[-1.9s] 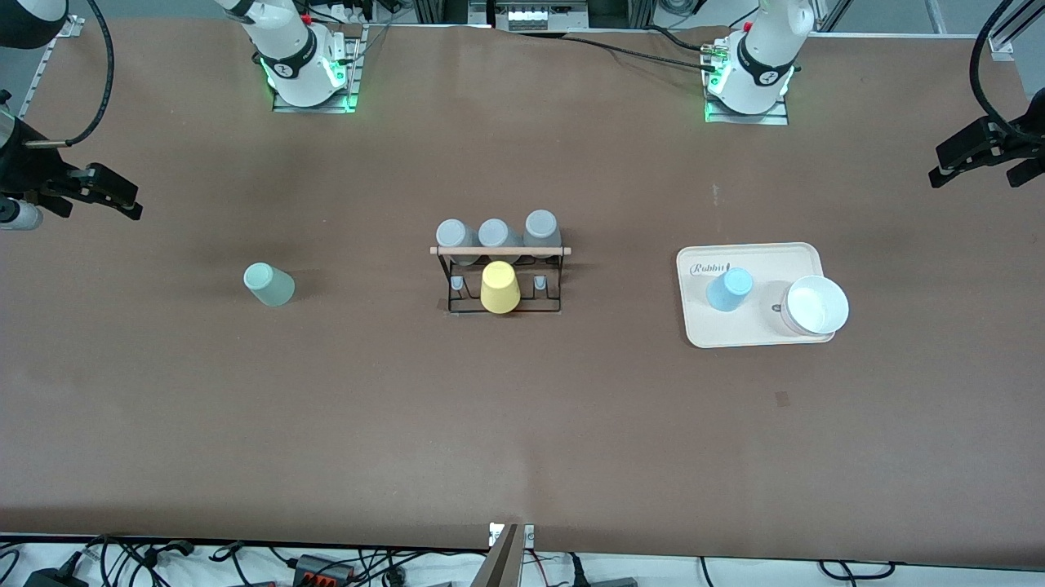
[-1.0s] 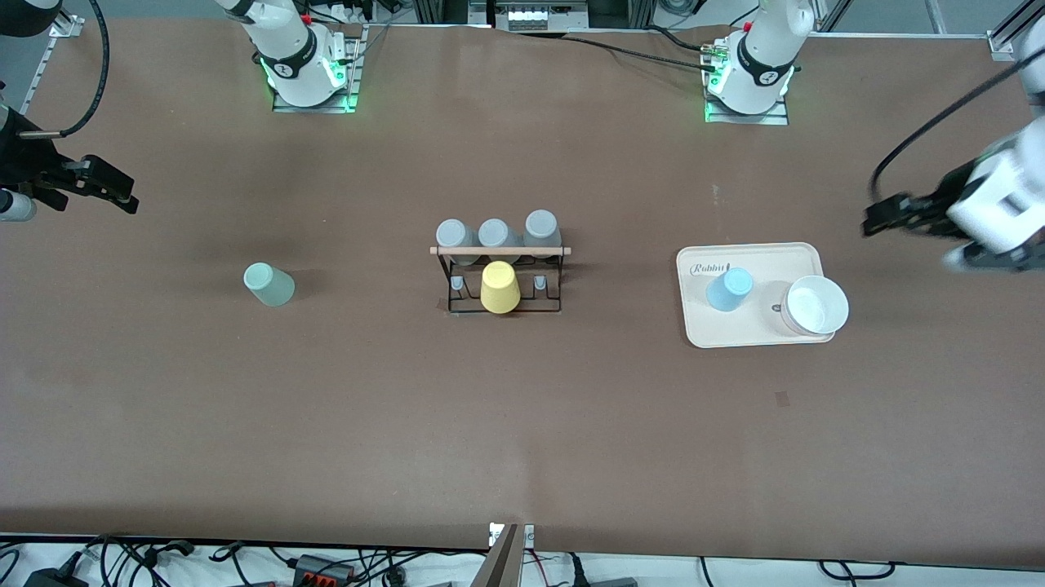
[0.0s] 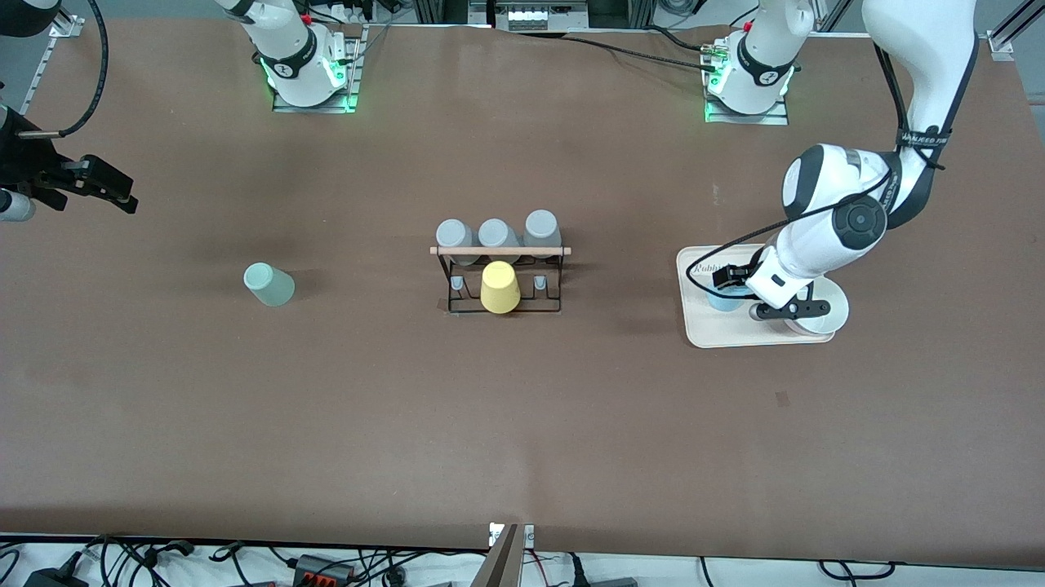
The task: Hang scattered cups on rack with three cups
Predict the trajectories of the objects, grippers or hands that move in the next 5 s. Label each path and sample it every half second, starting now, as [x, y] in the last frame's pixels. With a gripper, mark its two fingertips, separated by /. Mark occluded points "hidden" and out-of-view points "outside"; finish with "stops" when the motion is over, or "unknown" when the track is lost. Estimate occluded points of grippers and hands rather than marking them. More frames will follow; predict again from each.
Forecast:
light blue cup: [730, 289] [730, 289] [732, 297] [703, 311] [616, 311] hidden hidden hidden hidden hidden [540, 287]
robot's left gripper: [720, 286]/[763, 283] [718, 283]/[756, 280] [726, 294]/[755, 292] [692, 312]/[723, 301] [604, 307]/[631, 288] [545, 286]/[572, 266] [529, 279]/[555, 259] [521, 289]/[546, 270] [521, 287]/[545, 268] [519, 293]/[554, 267] [626, 329]/[662, 291]
robot's right gripper: [66, 205]/[131, 208] [64, 204]/[129, 208] [55, 202]/[120, 207] [56, 198]/[120, 203] [59, 199]/[123, 203] [59, 198]/[123, 203] [64, 198]/[128, 202] [65, 198]/[129, 202] [68, 202]/[131, 206] [77, 209]/[139, 212] [88, 212]/[149, 214]

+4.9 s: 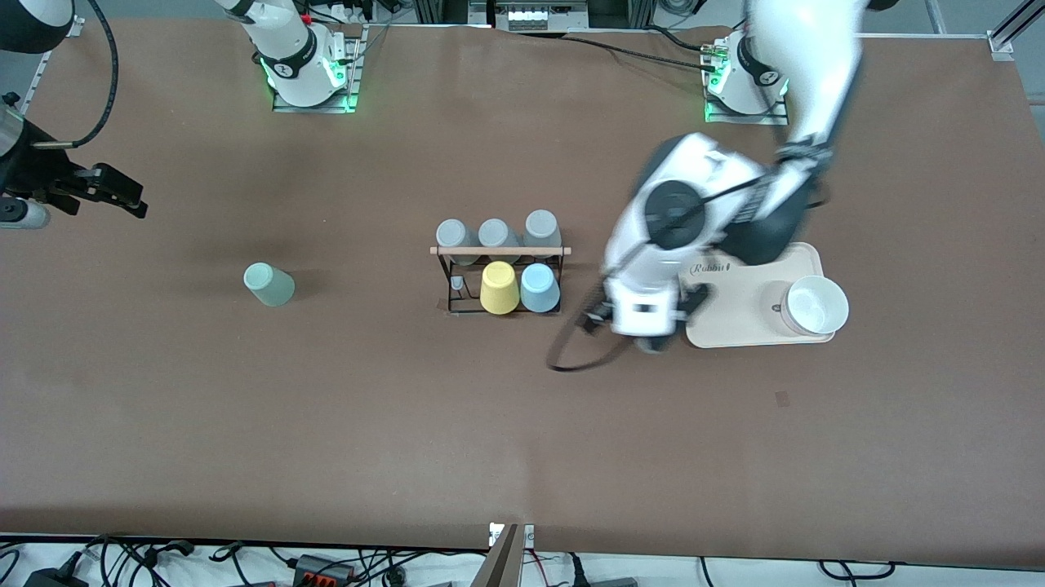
mint green cup: [269, 284] [269, 284] [269, 284] [269, 284] [269, 284] [269, 286] [284, 296] [359, 294] [433, 286] [452, 285] [455, 287]
robot's left gripper: [592, 323]/[628, 287] [737, 335]/[779, 298] [873, 291]/[932, 270] [909, 195]/[979, 190] [916, 171]/[986, 170] [921, 170]/[993, 169] [919, 181]/[991, 181] [921, 179]/[994, 179] [919, 179]/[992, 179] [915, 177]/[989, 179] [911, 182]/[985, 184]
robot's right gripper: [79, 210]/[141, 213] [173, 263]/[228, 260] [218, 284]/[265, 284] [221, 274]/[266, 277] [237, 280]/[279, 283] [247, 279]/[280, 281] [242, 292]/[275, 292] [344, 281]/[380, 284] [411, 273]/[445, 280] [435, 266]/[468, 274] [438, 274]/[469, 283]

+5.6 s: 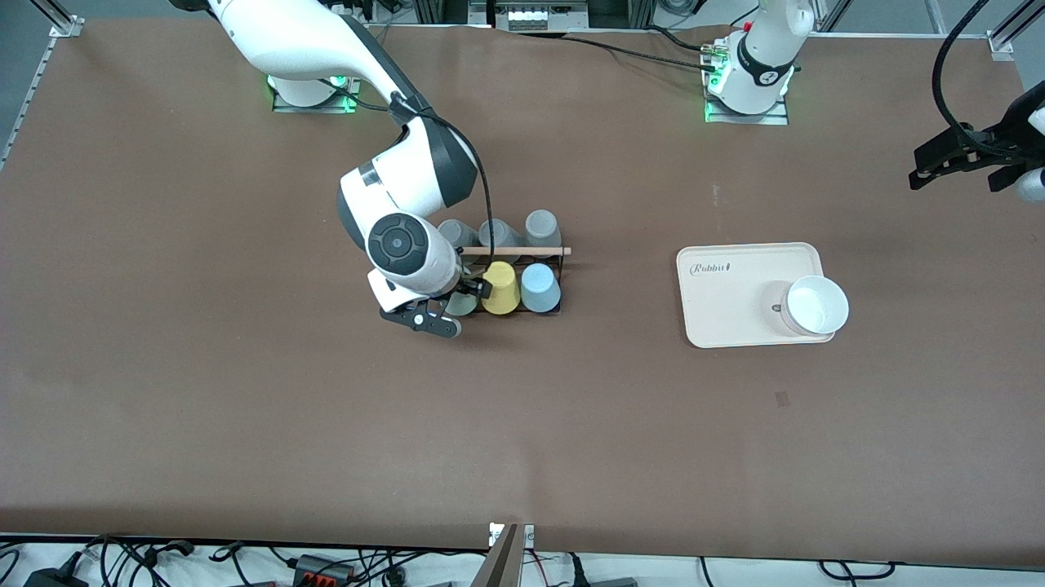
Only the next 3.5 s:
robot's right gripper: [431, 278]/[473, 290] [396, 285]/[445, 303] [284, 315]/[339, 331] [159, 324]/[218, 337] [38, 308]/[101, 320] [37, 293]/[101, 298] [51, 262]/[115, 265] [70, 223]/[132, 227]

